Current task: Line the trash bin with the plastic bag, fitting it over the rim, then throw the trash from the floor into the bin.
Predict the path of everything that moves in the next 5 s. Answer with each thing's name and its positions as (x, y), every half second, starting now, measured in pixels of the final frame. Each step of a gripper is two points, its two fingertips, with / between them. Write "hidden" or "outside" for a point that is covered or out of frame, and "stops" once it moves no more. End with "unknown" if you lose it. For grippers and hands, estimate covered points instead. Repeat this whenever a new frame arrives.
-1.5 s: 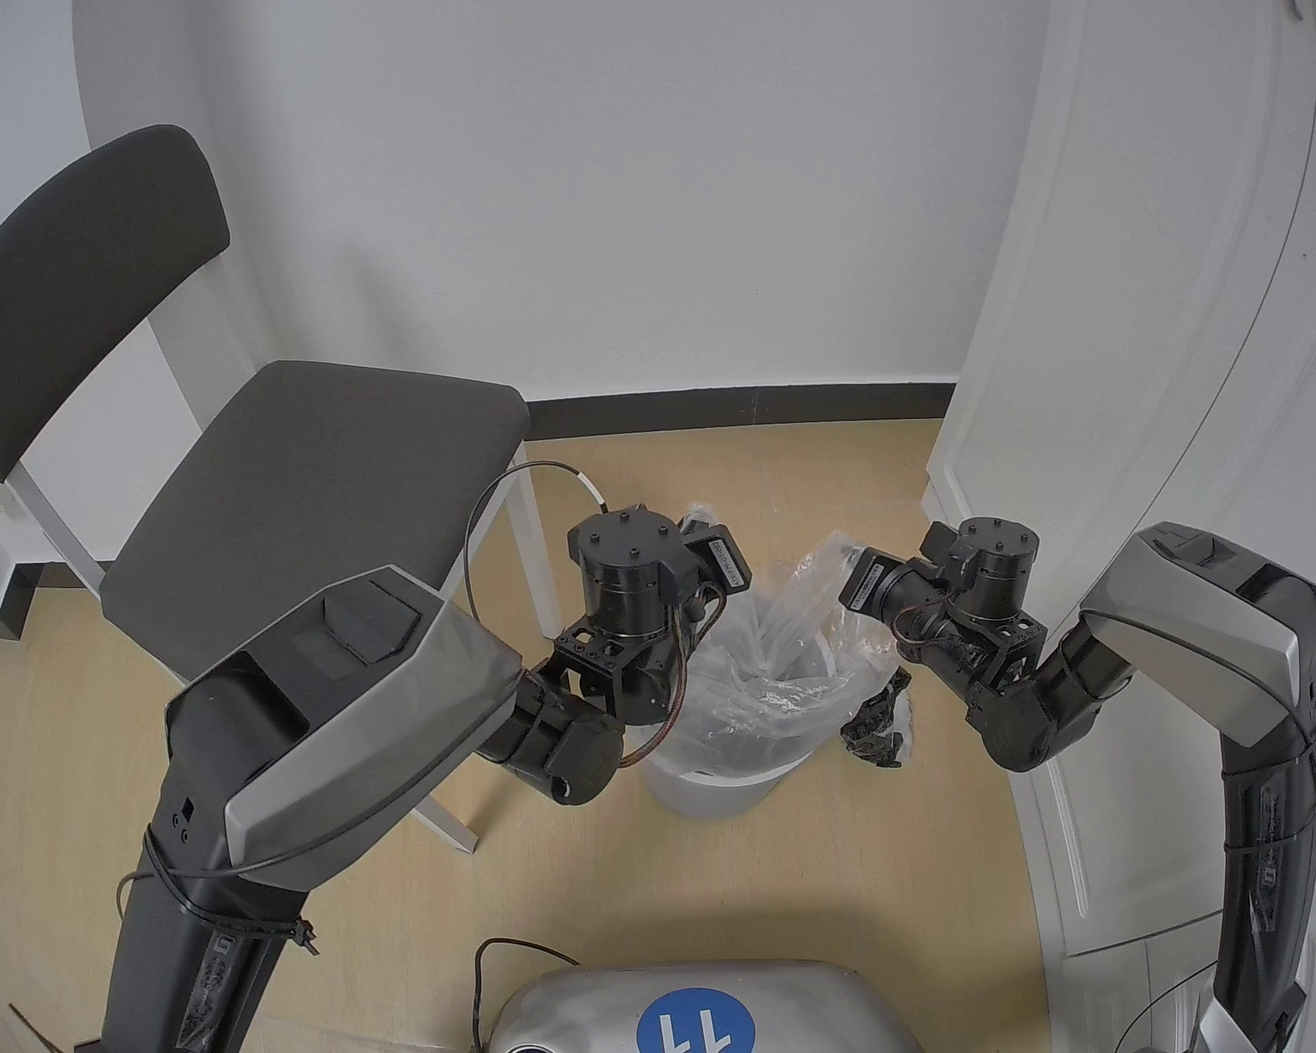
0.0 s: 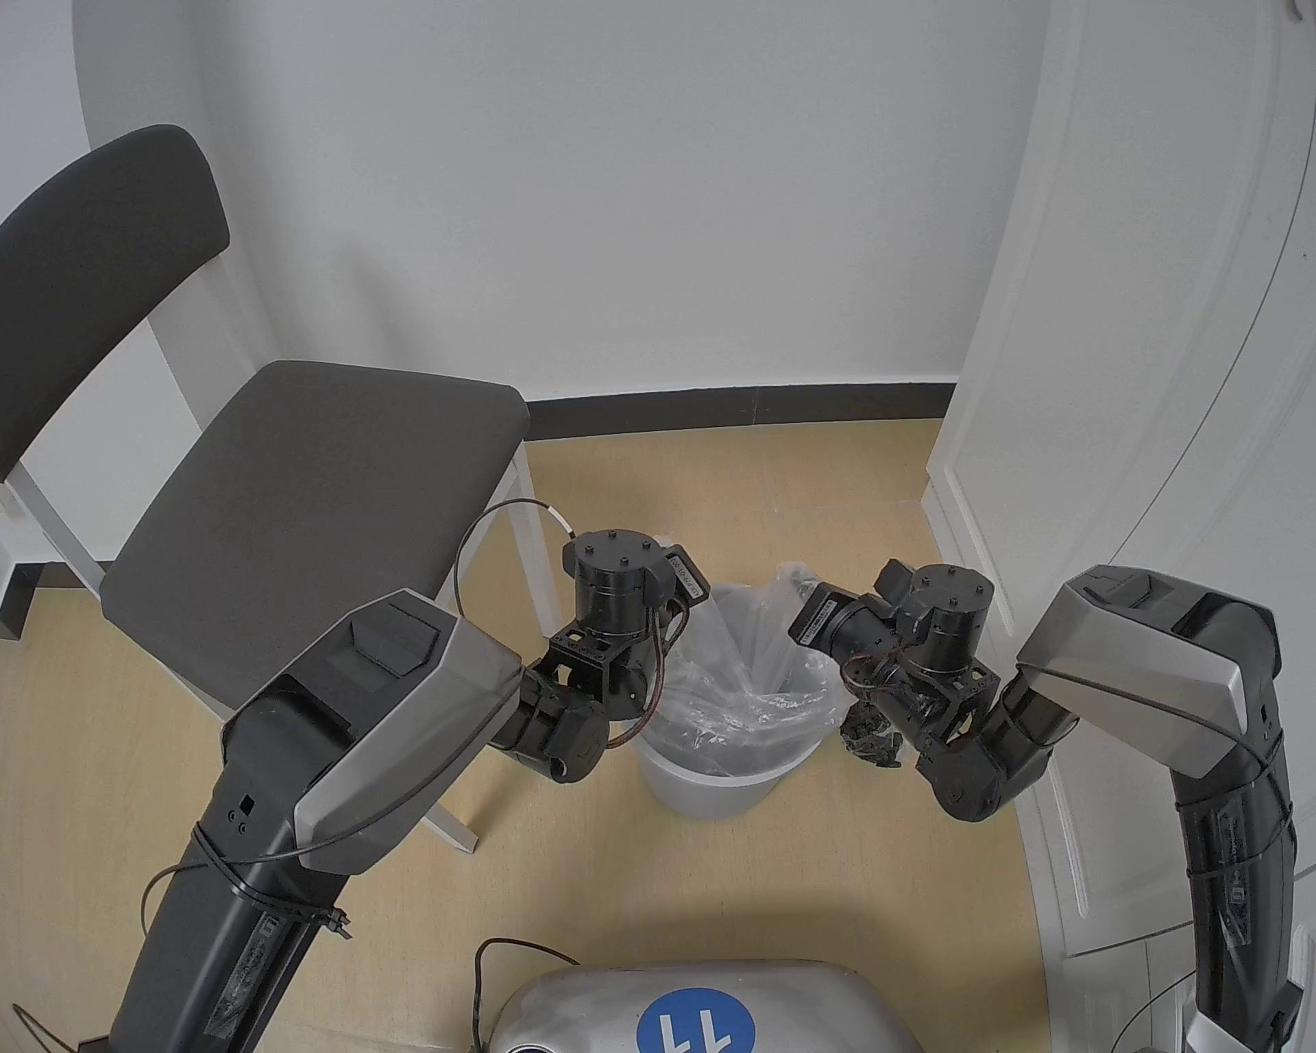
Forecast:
clear plastic bag: (742, 677) (735, 688) (728, 699) (723, 701) (737, 703) (744, 711) (749, 720) (752, 729) (746, 736) (740, 742) (734, 740)
robot's left gripper: (655, 559)/(659, 556) (647, 583)/(651, 581) (641, 616)/(646, 615) (626, 623)/(631, 622) (609, 632)/(614, 632) (591, 642)/(597, 642) (577, 647)/(582, 647) (571, 671)/(576, 672) (576, 705)/(580, 705) (559, 689)/(564, 690) (557, 661)/(562, 662)
robot's right gripper: (793, 578)/(797, 579) (757, 617)/(761, 618) (768, 626)/(772, 627) (775, 627)/(779, 627) (823, 617)/(827, 617) (879, 649)/(884, 648) (919, 673)/(924, 671) (929, 706)/(933, 704) (908, 744)/(912, 741) (902, 762)/(906, 760) (896, 754)/(900, 752)

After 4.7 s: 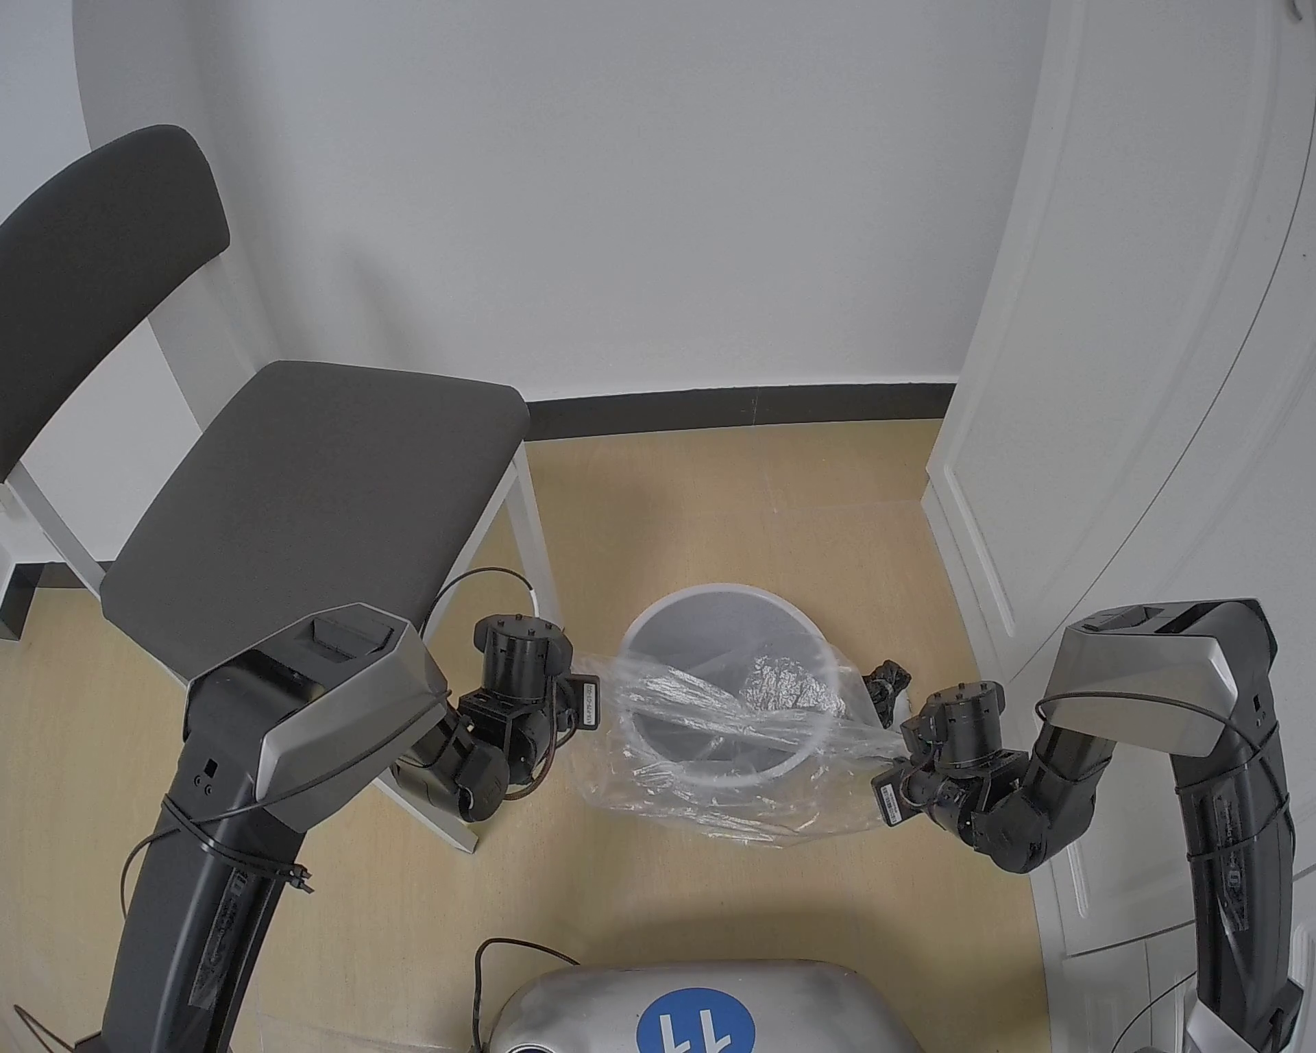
robot's left gripper: (559, 674)/(564, 674) (548, 645)/(553, 645) (548, 657)/(553, 657) (565, 670)/(570, 670) (539, 680)/(586, 686) (504, 680)/(592, 698) (515, 674)/(606, 699) (589, 721)/(684, 760) (646, 733)/(736, 792) (706, 708)/(771, 788) (726, 694)/(776, 760)
robot's right gripper: (900, 761)/(904, 759) (890, 750)/(894, 748) (884, 748)/(889, 746) (851, 761)/(931, 727) (869, 763)/(947, 720) (853, 807)/(926, 756) (839, 810)/(901, 758) stops

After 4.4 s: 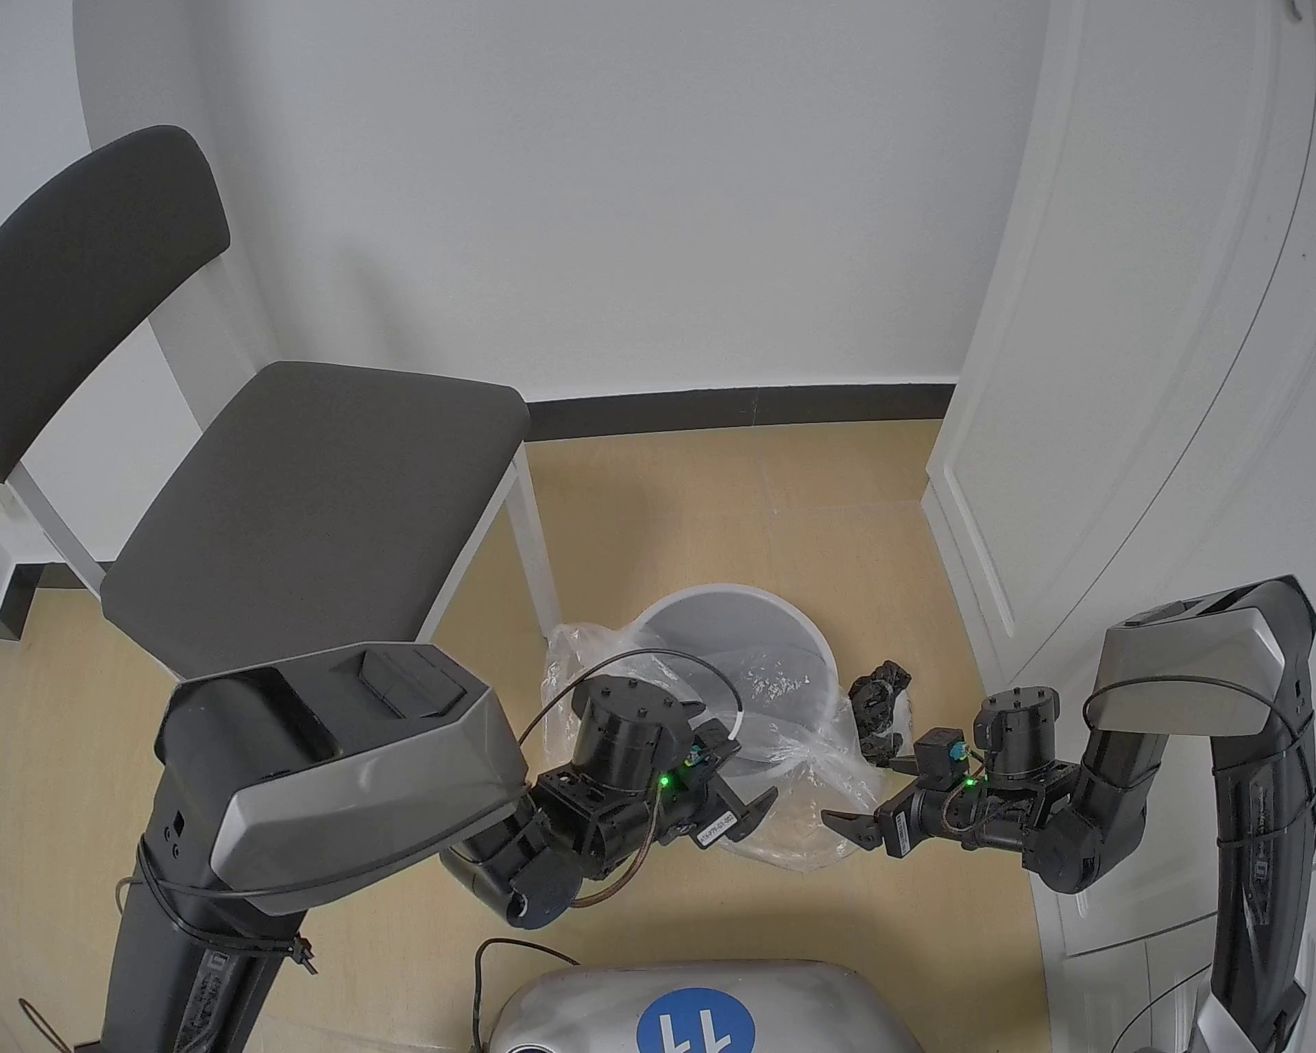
clear plastic bag: (720, 747) (720, 747) (722, 740) (722, 736) (726, 742) (724, 747) (724, 747) (722, 744) (721, 741) (718, 739) (723, 717)
robot's left gripper: (700, 712)/(768, 791) (724, 692)/(783, 770) (755, 683)/(758, 687) (765, 670)/(768, 674) (785, 669)/(791, 675) (744, 665)/(823, 726) (669, 667)/(772, 720) (615, 608)/(738, 641) (516, 535)/(638, 555) (491, 510)/(614, 525) (481, 504)/(603, 517)
robot's right gripper: (828, 816)/(893, 766) (832, 813)/(897, 763) (826, 832)/(887, 776) (845, 820)/(905, 747) (874, 770)/(937, 700) (886, 745)/(950, 679) (885, 732)/(955, 670) (821, 694)/(890, 615) (767, 740)/(808, 643) (756, 736)/(784, 670) (771, 632)/(774, 627)

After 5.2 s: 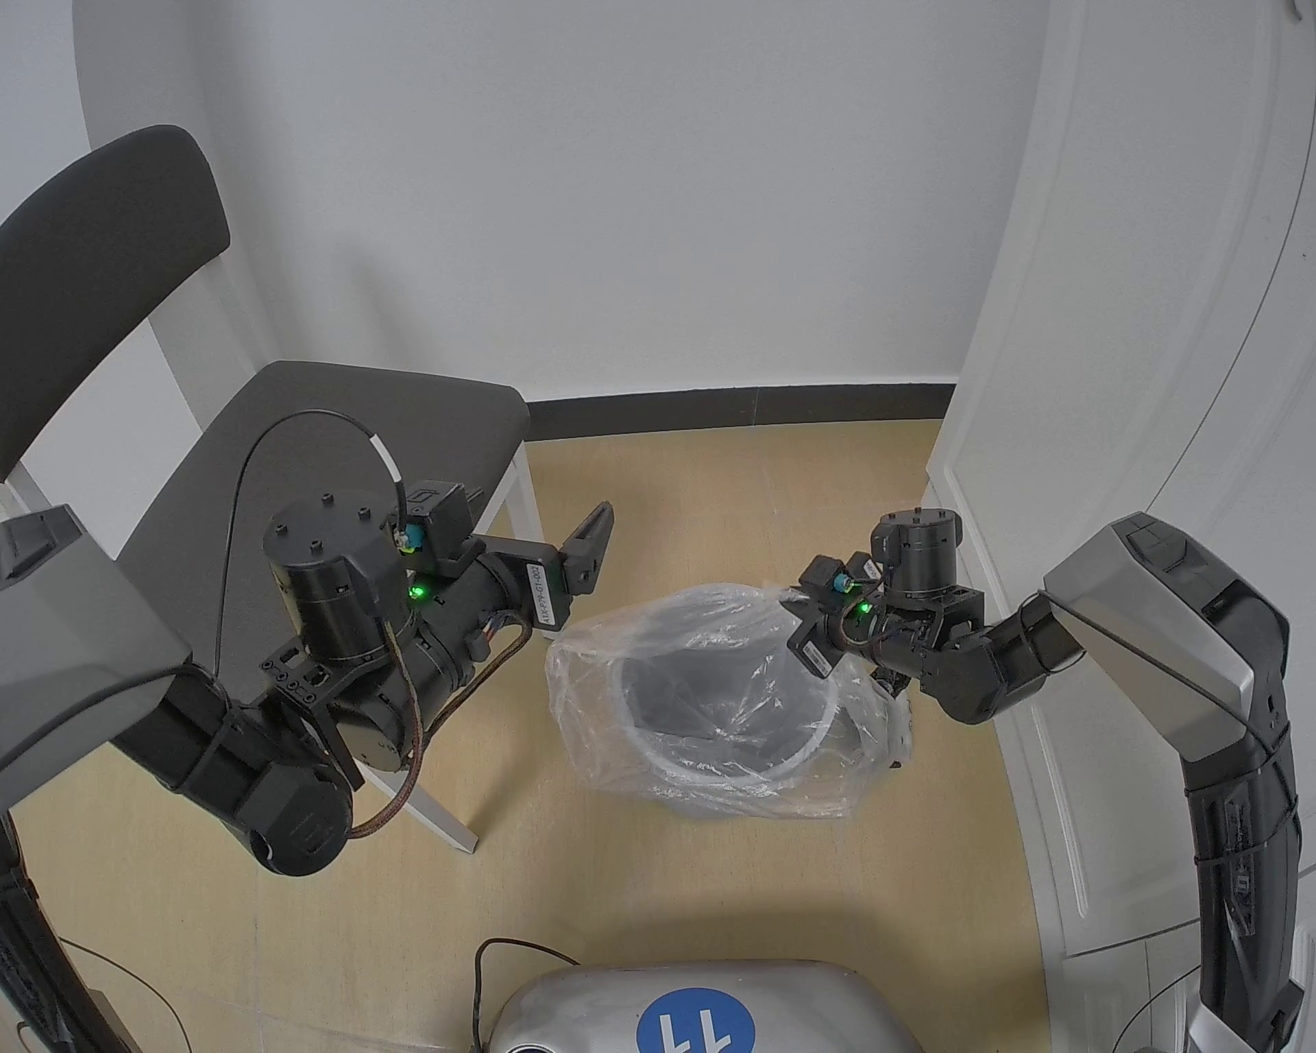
clear plastic bag: (726, 703) (716, 679) (715, 676) (714, 673) (718, 678) (723, 684) (723, 687) (722, 685) (724, 674) stops
robot's left gripper: (480, 501)/(602, 514) (477, 499)/(598, 511) (478, 499)/(599, 511) (483, 505)/(603, 518) (531, 544)/(651, 566) (580, 612)/(686, 637) (553, 628)/(650, 646) (534, 624)/(626, 634) (538, 608)/(627, 607) (534, 603)/(621, 595) (522, 610)/(604, 599)
robot's right gripper: (784, 599)/(787, 595) (790, 549)/(794, 546) (814, 532)/(818, 531) (779, 548)/(854, 515) (803, 601)/(881, 574) (829, 592)/(910, 591) (814, 620)/(897, 612) (828, 643)/(910, 626) (833, 599)/(913, 594) (825, 565)/(900, 573) (828, 584)/(899, 595)

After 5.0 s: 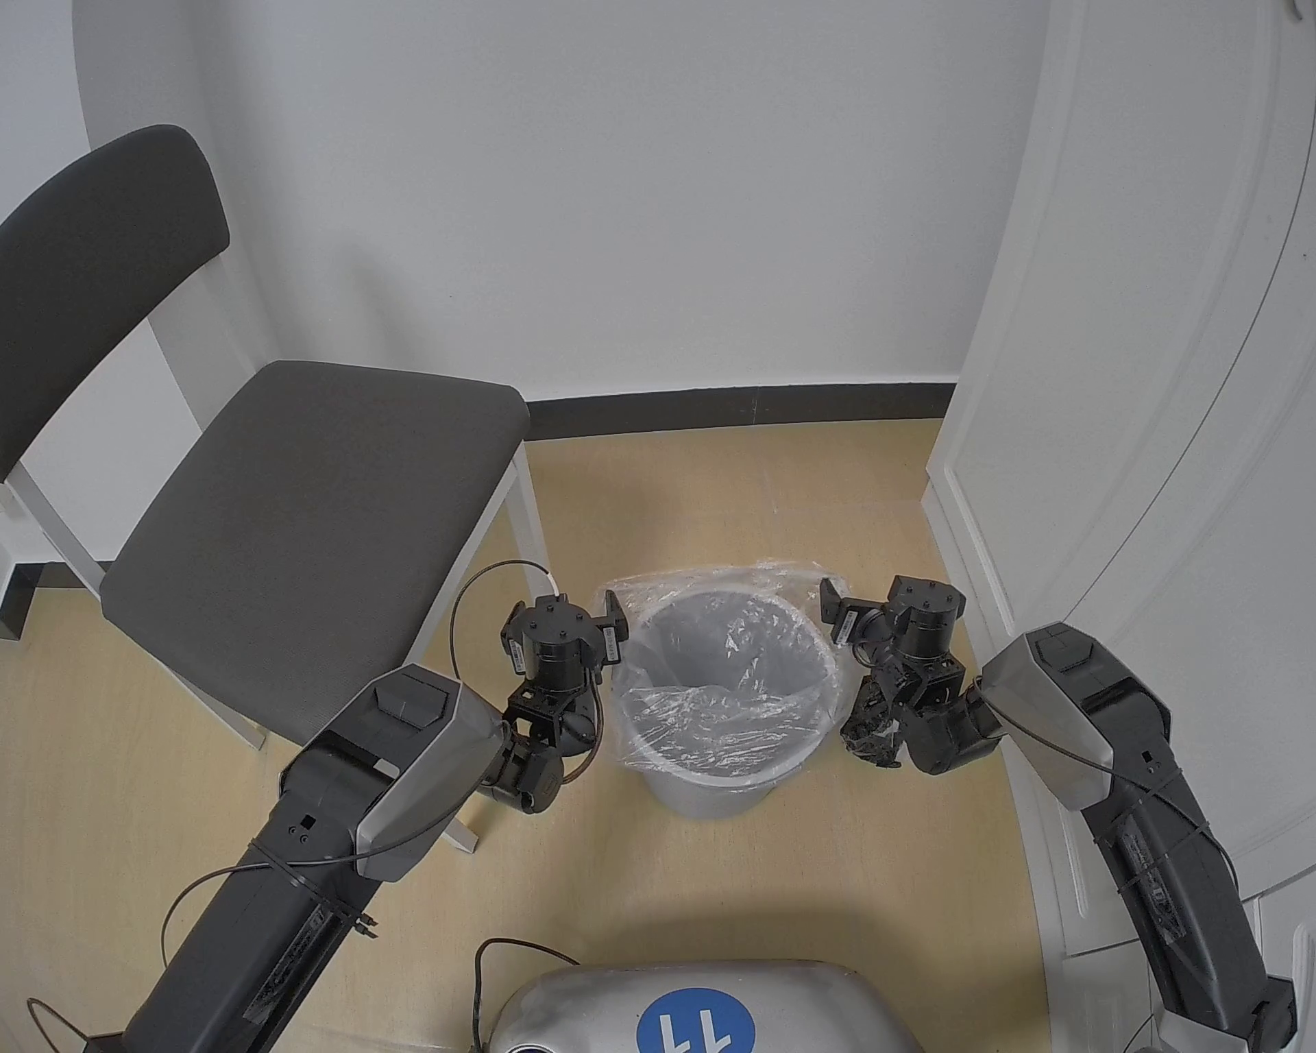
clear plastic bag: (726, 670) (726, 686) (726, 696) (726, 700) (725, 702) (719, 703) (701, 697) (684, 687) stops
light gray trash bin: (726, 699) (729, 700) (730, 703) (730, 703) (730, 703) (727, 703) (709, 695) (689, 683) stops
robot's left gripper: (522, 610)/(604, 599) (517, 635)/(598, 627) (495, 639)/(577, 633) (498, 658)/(586, 663) (496, 678)/(584, 690) (501, 708)/(587, 724) (495, 710)/(581, 725) (490, 701)/(576, 714) (483, 705)/(567, 718) (479, 707)/(566, 726) (475, 674)/(564, 690)
robot's right gripper: (828, 584)/(899, 595) (831, 616)/(901, 625) (834, 621)/(906, 629) (855, 632)/(932, 634) (858, 669)/(934, 666) (858, 708)/(931, 704) (814, 698)/(889, 694) (803, 680)/(876, 681) (805, 688)/(876, 696) (821, 679)/(895, 683) (794, 602)/(873, 605)

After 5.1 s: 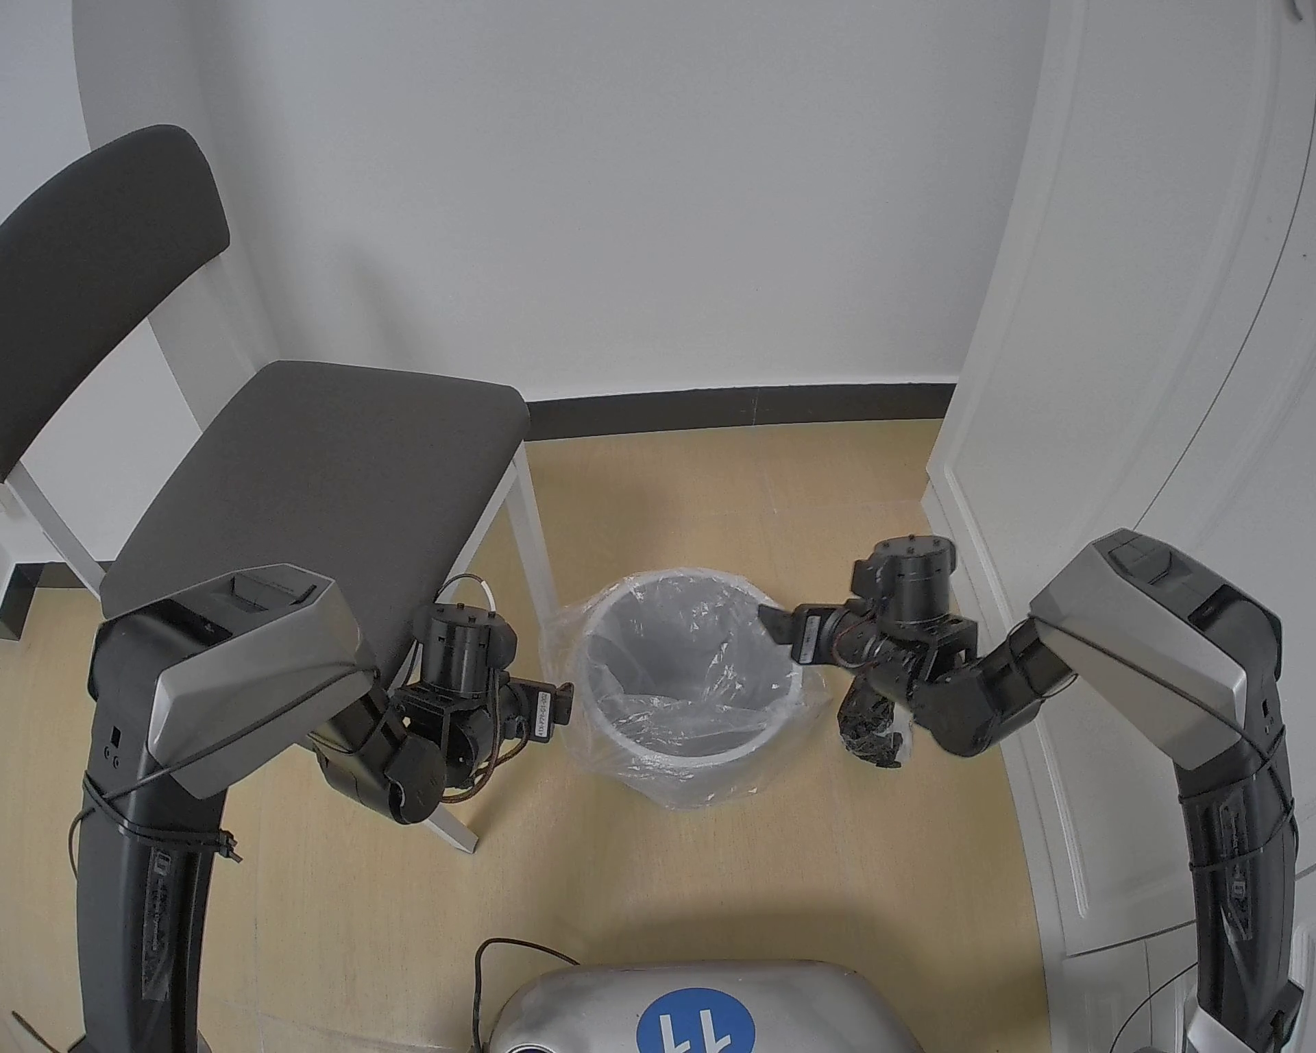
robot's left gripper: (477, 674)/(565, 690) (479, 683)/(566, 697) (480, 683)/(566, 697) (480, 681)/(567, 695) (565, 684)/(661, 694) (584, 696)/(680, 692) (603, 703)/(652, 700) (589, 698)/(594, 697) (560, 700)/(565, 699) (580, 726)/(585, 726) (547, 735)/(611, 736)
robot's right gripper: (762, 613)/(844, 613) (705, 687)/(791, 680) (708, 754)/(795, 731) (687, 794)/(775, 762) (739, 699)/(829, 677) (764, 652)/(854, 636) (769, 646)/(859, 631) (771, 649)/(860, 633) (769, 663)/(858, 645) (777, 670)/(863, 652) (779, 687)/(863, 668)

